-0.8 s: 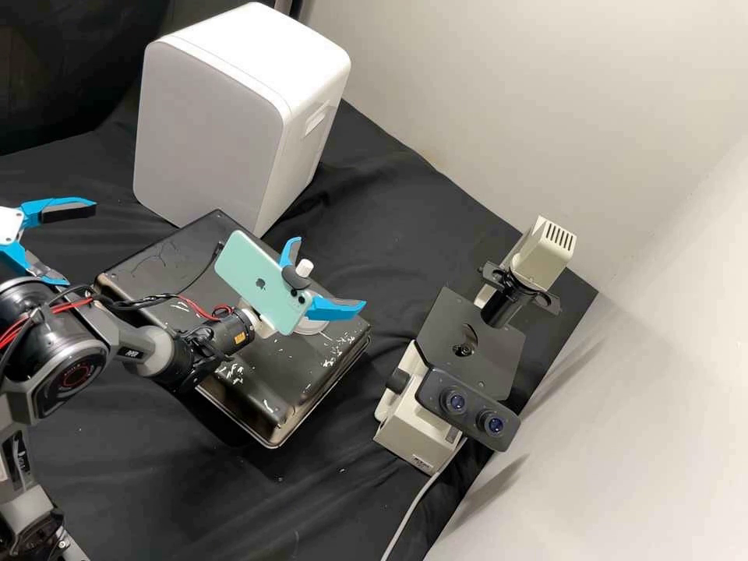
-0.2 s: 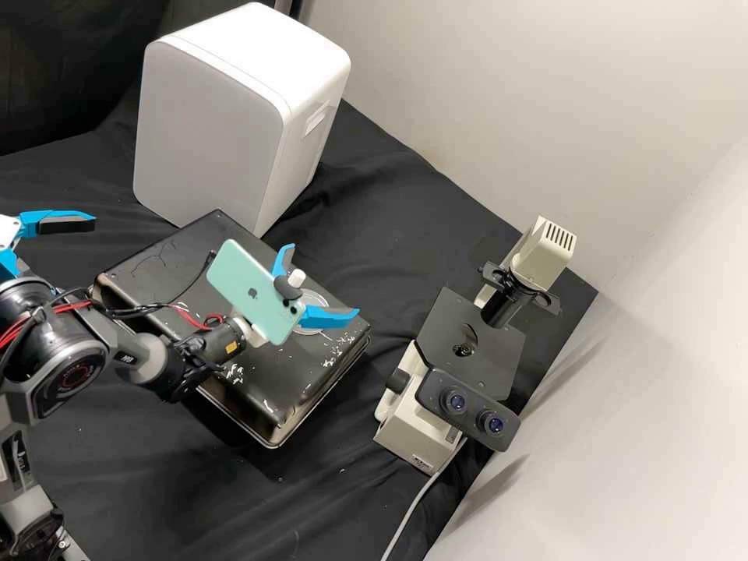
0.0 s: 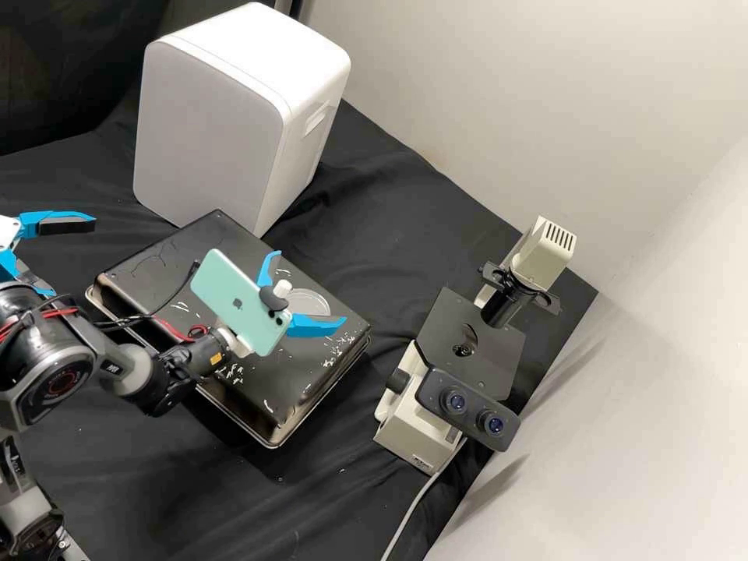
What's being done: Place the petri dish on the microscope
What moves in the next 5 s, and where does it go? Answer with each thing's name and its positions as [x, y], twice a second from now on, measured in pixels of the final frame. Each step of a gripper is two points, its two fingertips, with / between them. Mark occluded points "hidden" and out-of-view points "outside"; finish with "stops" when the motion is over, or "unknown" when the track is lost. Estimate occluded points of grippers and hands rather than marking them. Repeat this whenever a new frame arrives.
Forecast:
clear round petri dish: [304, 311] [304, 311] [304, 311] [304, 311] [304, 311] [304, 311] [305, 311] [306, 311] [309, 312] [322, 314] [335, 322]
right gripper: [280, 252]/[346, 319] [253, 278]/[317, 343] [267, 282]/[330, 348] [282, 280]/[343, 346] [286, 274]/[346, 338] [283, 274]/[341, 332] [289, 278]/[338, 328] [294, 282]/[335, 324] [298, 282]/[339, 324] [312, 282]/[352, 330] [326, 287]/[364, 339]

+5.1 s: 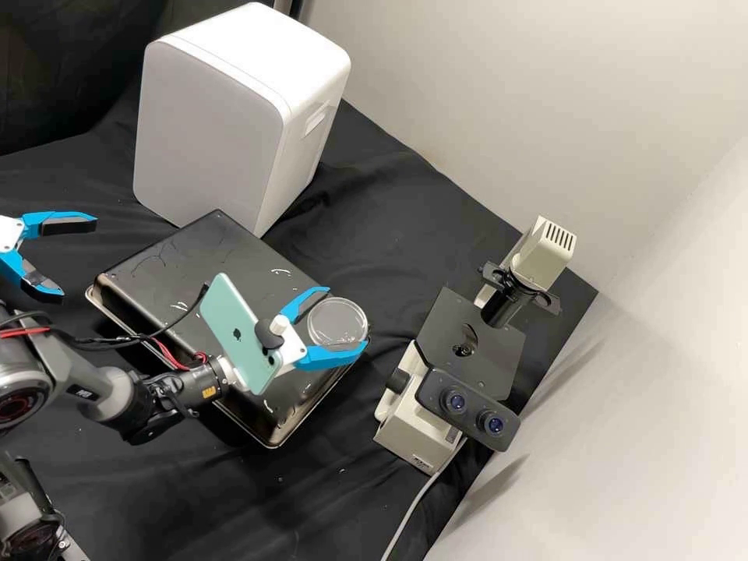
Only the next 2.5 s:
clear round petri dish: [338, 325] [384, 323] [409, 323] [423, 327] [444, 327] [455, 332]
right gripper: [330, 289]/[367, 341] [379, 288]/[414, 341] [405, 289]/[438, 340] [420, 295]/[451, 345] [439, 296]/[472, 344] [449, 300]/[481, 348]

